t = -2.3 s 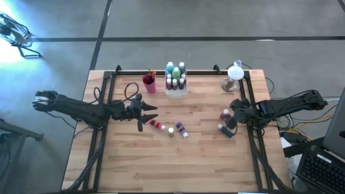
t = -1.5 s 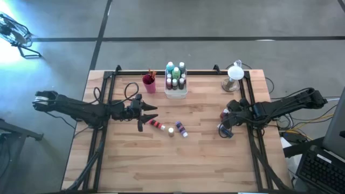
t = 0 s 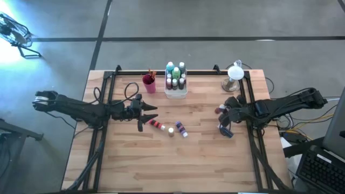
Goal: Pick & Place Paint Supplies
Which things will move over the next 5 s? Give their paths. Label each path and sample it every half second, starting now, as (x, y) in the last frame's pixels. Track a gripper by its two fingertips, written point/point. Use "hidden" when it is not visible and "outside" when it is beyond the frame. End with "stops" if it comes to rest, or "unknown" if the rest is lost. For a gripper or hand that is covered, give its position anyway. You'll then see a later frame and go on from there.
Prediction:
maroon paint bottle: (220, 109) (209, 100) (197, 91) (187, 83) (184, 85) stops
robot's right gripper: (220, 109)/(222, 107) (208, 94)/(210, 92) (194, 82)/(196, 79) (186, 83)/(188, 80) (184, 86)/(185, 83) (184, 86)/(185, 84) (183, 87)/(185, 84) (183, 87)/(185, 84) (183, 86)/(186, 80) (182, 85)/(187, 77) (189, 93)/(192, 84)

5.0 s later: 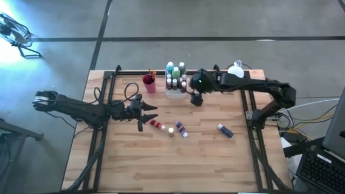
robot's right gripper: (189, 93)/(192, 84) (211, 108)/(216, 99) (216, 119)/(221, 112) (219, 124)/(223, 117) (217, 126)/(220, 118) (217, 127)/(220, 120) (217, 130)/(221, 122) (219, 131)/(222, 125) (219, 131)/(222, 126) (219, 129)/(221, 126) (217, 125)/(218, 123)

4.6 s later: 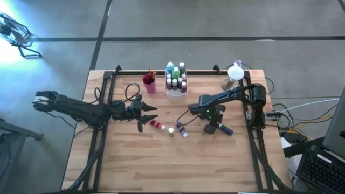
dark blue paint bottle: (225, 129) (223, 125) (219, 120) (206, 107) (193, 100) (188, 94) (183, 90) (179, 86) (180, 87) (181, 89) (182, 90)
robot's right gripper: (219, 129)/(220, 126) (216, 125)/(218, 122) (213, 118)/(215, 115) (203, 107)/(204, 104) (191, 98)/(192, 95) (186, 94)/(187, 91) (180, 87)/(182, 84) (177, 84)/(178, 81) (177, 84)/(179, 82) (179, 87)/(181, 84) (181, 89)/(183, 86)

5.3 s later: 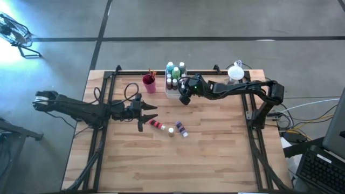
robot's right gripper: (181, 88)/(183, 86) (181, 88)/(183, 86) (182, 89)/(184, 87) (182, 89)/(184, 87) (182, 90)/(185, 87) (182, 89)/(184, 86) (181, 88)/(183, 86) (180, 90)/(182, 87) (180, 91)/(183, 87) (181, 89)/(185, 84) (193, 81)/(196, 77)

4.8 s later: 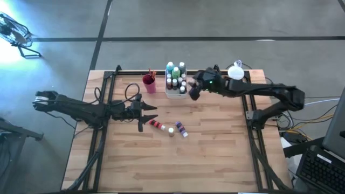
robot's left gripper: (157, 108)/(158, 115) (147, 104)/(148, 111) (141, 103)/(142, 109) (141, 104)/(143, 111) (135, 97)/(138, 104) (133, 99)/(135, 105) (129, 97)/(132, 103) stops
robot's right gripper: (188, 84)/(191, 79) (199, 79)/(202, 76) (205, 75)/(206, 74) (205, 77)/(205, 77) (205, 77)/(205, 77) (205, 80)/(206, 79) (204, 82)/(205, 81) (200, 76)/(202, 75) (195, 81)/(196, 78) (189, 95)/(190, 89) (183, 111)/(184, 105)

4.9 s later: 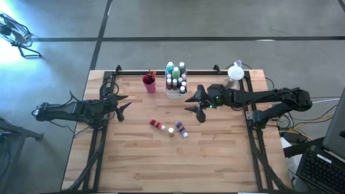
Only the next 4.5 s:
tan paint bottle: (171, 132) (171, 132) (171, 132) (171, 132) (171, 132) (171, 132) (171, 132) (171, 131) (171, 122) (173, 110)
robot's right gripper: (185, 108)/(185, 101) (177, 119)/(177, 112) (178, 121)/(179, 112) (177, 131)/(178, 121) (174, 132)/(175, 123) (172, 135)/(173, 125) (170, 135)/(170, 126) (170, 132)/(170, 127) (170, 129)/(170, 125) (172, 111)/(173, 107)

